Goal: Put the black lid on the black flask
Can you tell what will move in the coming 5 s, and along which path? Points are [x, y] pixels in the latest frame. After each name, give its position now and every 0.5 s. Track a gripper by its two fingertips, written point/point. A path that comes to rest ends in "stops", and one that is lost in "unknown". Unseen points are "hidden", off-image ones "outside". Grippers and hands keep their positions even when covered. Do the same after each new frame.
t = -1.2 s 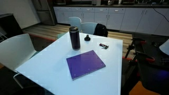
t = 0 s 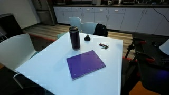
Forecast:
black lid: [87, 38] [87, 38] [87, 38] [87, 38] [87, 38] [87, 38] [87, 38] [87, 38] [86, 37] [84, 30] [83, 24]
gripper: outside [100, 10]/[96, 11] [100, 11]/[96, 12] [98, 21]/[91, 22] [93, 29]/[86, 29] [91, 33]/[84, 31] [90, 35]/[83, 34] [88, 37]/[84, 36] [87, 37]/[85, 37] [86, 32]/[84, 32] [85, 22]/[83, 22]

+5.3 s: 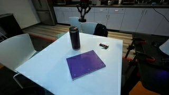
black lid: [82, 19] [78, 20] [75, 20] [75, 21] [75, 22] [74, 23] [74, 25] stops
gripper: [83, 17]/[81, 17] [78, 17]/[76, 17] [76, 18]/[74, 17] [76, 18]/[73, 18] [76, 19]/[73, 19] [75, 21]/[72, 21] [74, 22]/[72, 22] [74, 23]/[71, 23] [76, 21]/[68, 21] [76, 14]/[65, 13] [76, 8]/[65, 6]

